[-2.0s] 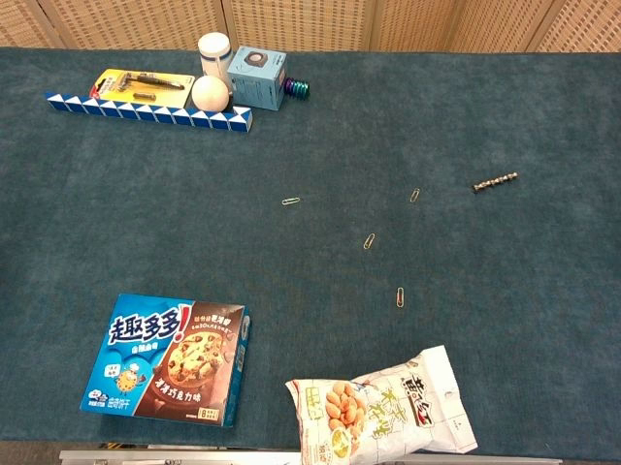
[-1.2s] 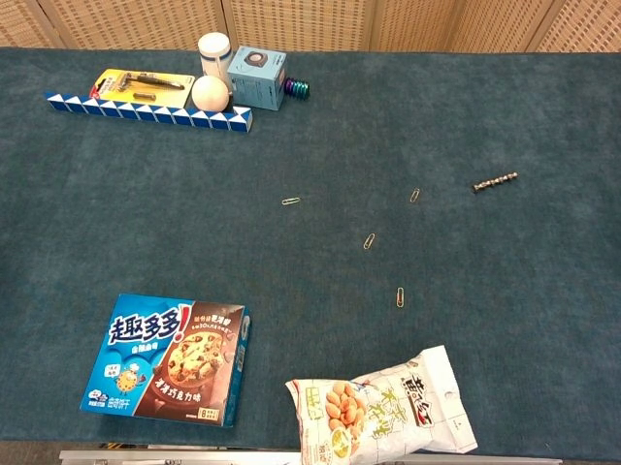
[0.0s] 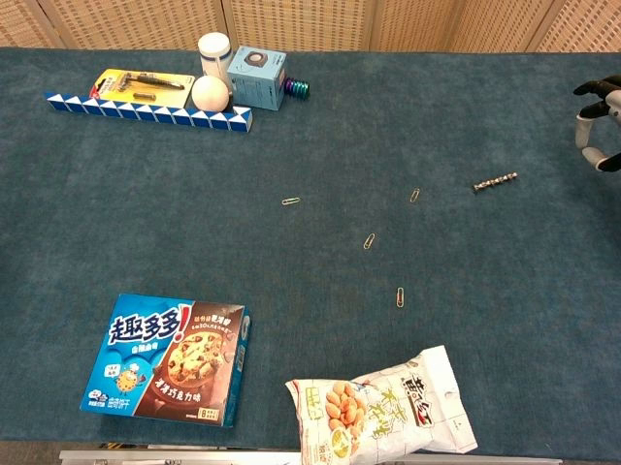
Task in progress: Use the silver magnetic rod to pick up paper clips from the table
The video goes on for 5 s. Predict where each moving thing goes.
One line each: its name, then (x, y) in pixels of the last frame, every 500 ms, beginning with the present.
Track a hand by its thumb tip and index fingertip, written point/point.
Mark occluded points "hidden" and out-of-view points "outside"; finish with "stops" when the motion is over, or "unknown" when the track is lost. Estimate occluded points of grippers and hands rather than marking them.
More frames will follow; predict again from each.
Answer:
right robot hand: (584, 151)/(580, 146) (567, 179)/(548, 116) (552, 180)/(540, 134) (539, 181)/(530, 152) (525, 183)/(516, 161) (515, 182)/(507, 165) (513, 183)/(508, 169) (508, 182)/(505, 170) (506, 181)/(503, 171) stops

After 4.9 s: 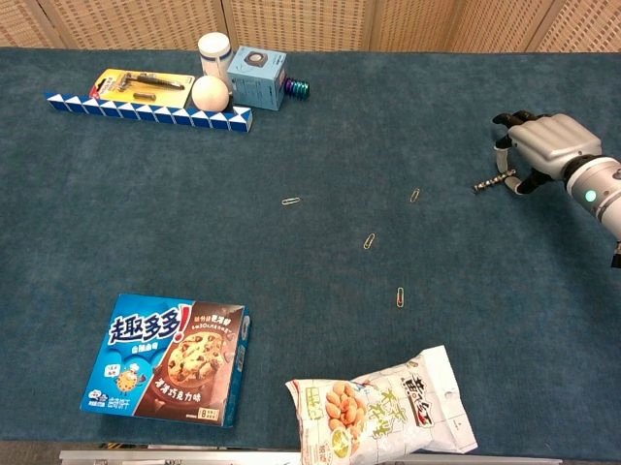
silver magnetic rod: (494, 180) (492, 179) (484, 179) (465, 175) (437, 171) (420, 172) (402, 176) (378, 189) (367, 202) (376, 210) (375, 214)
silver paper clip: (414, 196) (414, 196) (414, 196) (414, 196) (416, 195) (414, 195) (399, 198) (376, 212) (366, 225) (376, 232) (375, 237)
right robot hand: (506, 179)/(503, 171) (505, 171)/(501, 163) (494, 169)/(489, 161) (473, 164)/(468, 157) (443, 158)/(437, 152) (424, 160)/(417, 153) (404, 164)/(397, 158) (378, 177)/(371, 171) (367, 191)/(359, 185) (375, 199)/(368, 192) (373, 204)/(367, 198)

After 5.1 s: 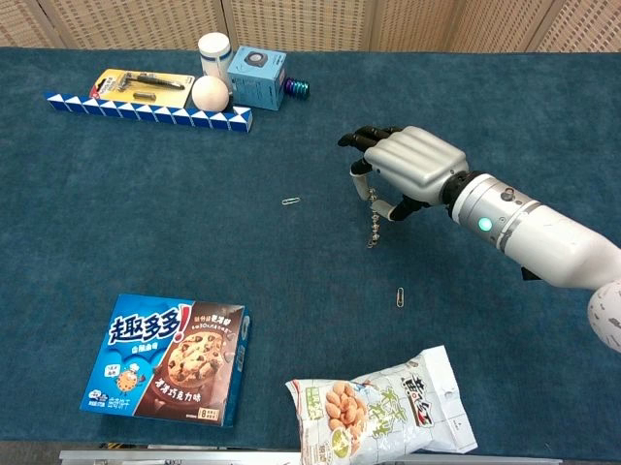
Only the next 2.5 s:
silver magnetic rod: (375, 215) (386, 197) (451, 173) (499, 191) (504, 206) (470, 200)
silver paper clip: (375, 237) (385, 220) (446, 199) (491, 214) (498, 228) (494, 206)
gold paper clip: (372, 241) (381, 224) (443, 201) (487, 217) (494, 230) (495, 203)
right robot hand: (373, 204)/(366, 199) (386, 185)/(378, 179) (453, 163)/(446, 156) (501, 180)/(495, 172) (511, 198)/(497, 180) (539, 195)/(509, 144)

